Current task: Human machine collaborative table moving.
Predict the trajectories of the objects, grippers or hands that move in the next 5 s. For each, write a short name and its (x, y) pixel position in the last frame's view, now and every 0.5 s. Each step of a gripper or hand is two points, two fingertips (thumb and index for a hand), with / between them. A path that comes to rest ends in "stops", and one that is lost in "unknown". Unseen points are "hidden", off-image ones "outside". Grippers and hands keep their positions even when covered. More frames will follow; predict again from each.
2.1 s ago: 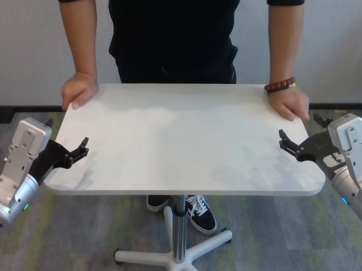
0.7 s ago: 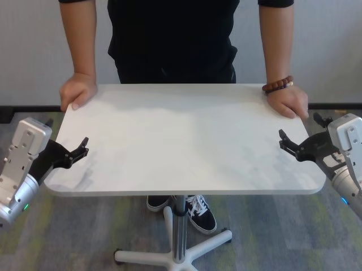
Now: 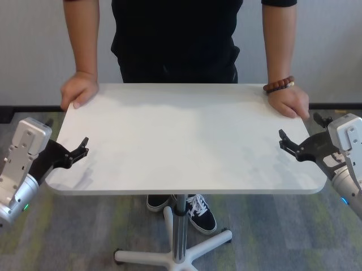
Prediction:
hand on the left: (75, 107)/(64, 110) (74, 105)/(66, 110) (71, 104)/(68, 108) (70, 104)/(66, 108) (70, 105)/(65, 108) (71, 105)/(66, 108) (69, 105)/(65, 108) (69, 106)/(64, 109) (64, 104)/(61, 107) (66, 107)/(62, 110) (65, 108)/(61, 110)
robot's left gripper: (48, 113)/(81, 129) (48, 113)/(81, 129) (48, 113)/(81, 129) (48, 113)/(81, 129) (40, 115)/(73, 134) (25, 127)/(58, 150) (31, 148)/(60, 176) (50, 169)/(73, 200) (68, 180)/(88, 211) (75, 177)/(95, 209) (84, 172)/(103, 203)
robot's right gripper: (279, 129)/(312, 114) (279, 129)/(312, 114) (279, 129)/(312, 114) (279, 129)/(312, 114) (273, 134)/(305, 116) (259, 155)/(289, 133) (250, 182)/(275, 156) (240, 192)/(264, 164) (233, 202)/(254, 173) (233, 207)/(253, 176) (239, 209)/(257, 178)

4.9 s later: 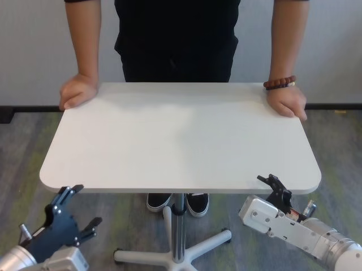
hand on the right: (293, 116)/(305, 120) (291, 114)/(304, 117) (291, 115)/(304, 118) (292, 115)/(304, 118) (292, 116)/(305, 119) (292, 117)/(305, 120) (292, 117)/(305, 121) (291, 117)/(304, 121) (290, 116)/(302, 119) (290, 114)/(303, 118) (286, 112)/(301, 115)
robot's left gripper: (82, 173)/(101, 204) (95, 169)/(113, 199) (103, 166)/(120, 196) (107, 163)/(124, 192) (106, 156)/(123, 184) (102, 148)/(120, 175) (101, 145)/(119, 172) stops
robot's right gripper: (238, 209)/(256, 178) (245, 206)/(263, 175) (249, 201)/(267, 171) (250, 197)/(267, 167) (250, 194)/(267, 164) (252, 193)/(269, 163) (252, 190)/(270, 161) (248, 187)/(265, 158) (245, 186)/(261, 157) stops

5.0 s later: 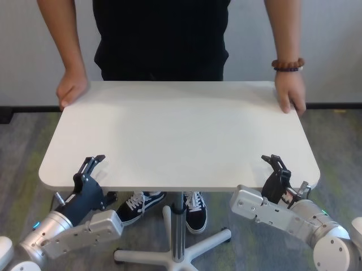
hand on the left: (63, 106)/(62, 110) (73, 102)/(65, 105) (82, 99)/(69, 99) (90, 96)/(72, 95) (91, 95)/(73, 94) (93, 94)/(74, 91) (94, 93)/(75, 90) (96, 92)/(76, 89) (96, 91)/(79, 88) (96, 91)/(85, 86) (95, 91)/(89, 85)
robot's left gripper: (101, 145)/(118, 172) (101, 146)/(118, 173) (104, 149)/(120, 176) (106, 151)/(122, 178) (107, 150)/(123, 177) (107, 150)/(123, 176) (107, 150)/(123, 176) (107, 149)/(123, 176) (107, 150)/(122, 175) (110, 154)/(120, 171) (112, 158)/(118, 168)

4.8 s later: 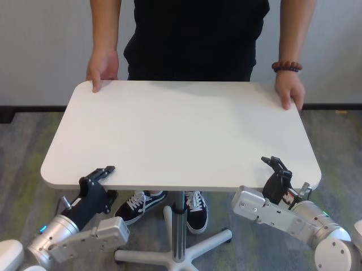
hand on the left: (95, 91)/(89, 85) (95, 91)/(89, 85) (95, 91)/(88, 85) (94, 91)/(88, 85) (94, 91)/(88, 85) (94, 91)/(88, 85) (95, 91)/(84, 86) (96, 91)/(77, 89) (96, 91)/(75, 90) stops
robot's right gripper: (246, 185)/(260, 159) (246, 184)/(260, 159) (247, 183)/(259, 160) (247, 182)/(259, 161) (247, 182)/(259, 161) (247, 182)/(259, 161) (247, 182)/(259, 161) (247, 182)/(259, 161) (246, 183)/(258, 162) (244, 186)/(255, 165) (244, 185)/(255, 164)

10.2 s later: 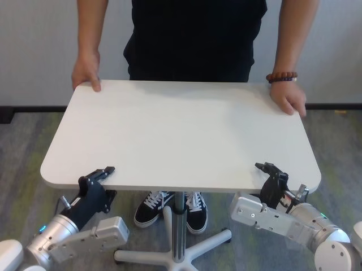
white rolling table: (182, 146) (182, 146) (182, 146) (182, 146) (182, 146) (183, 146) (186, 143) (189, 138) (196, 130) (197, 123) (196, 114)
hand on the left: (98, 91)/(75, 92) (98, 90)/(74, 94) (100, 89)/(72, 98) (86, 103)/(64, 110) (76, 116)/(60, 118) (69, 124)/(59, 123) (71, 121)/(60, 120) (73, 115)/(62, 114) (79, 104)/(67, 104) (82, 96)/(71, 95) (82, 89)/(70, 88)
hand on the right: (292, 114)/(304, 116) (291, 113)/(304, 115) (292, 113)/(305, 115) (296, 116)/(306, 119) (300, 126)/(309, 127) (303, 132)/(311, 132) (305, 128)/(314, 128) (311, 120)/(318, 120) (318, 111)/(327, 112) (318, 104)/(326, 104) (313, 91)/(321, 91)
robot's left gripper: (112, 159)/(117, 167) (112, 159)/(117, 167) (112, 159)/(117, 167) (112, 159)/(117, 167) (112, 159)/(117, 167) (113, 158)/(118, 166) (118, 152)/(123, 160) (122, 144)/(127, 153) (128, 136)/(132, 145) (133, 125)/(138, 134) (136, 114)/(141, 123)
robot's right gripper: (244, 185)/(254, 165) (245, 184)/(254, 166) (245, 184)/(254, 166) (245, 184)/(254, 166) (245, 184)/(254, 166) (242, 183)/(251, 165) (239, 179)/(247, 160) (240, 172)/(249, 154) (244, 165)/(252, 146) (247, 154)/(253, 134) (244, 142)/(249, 123)

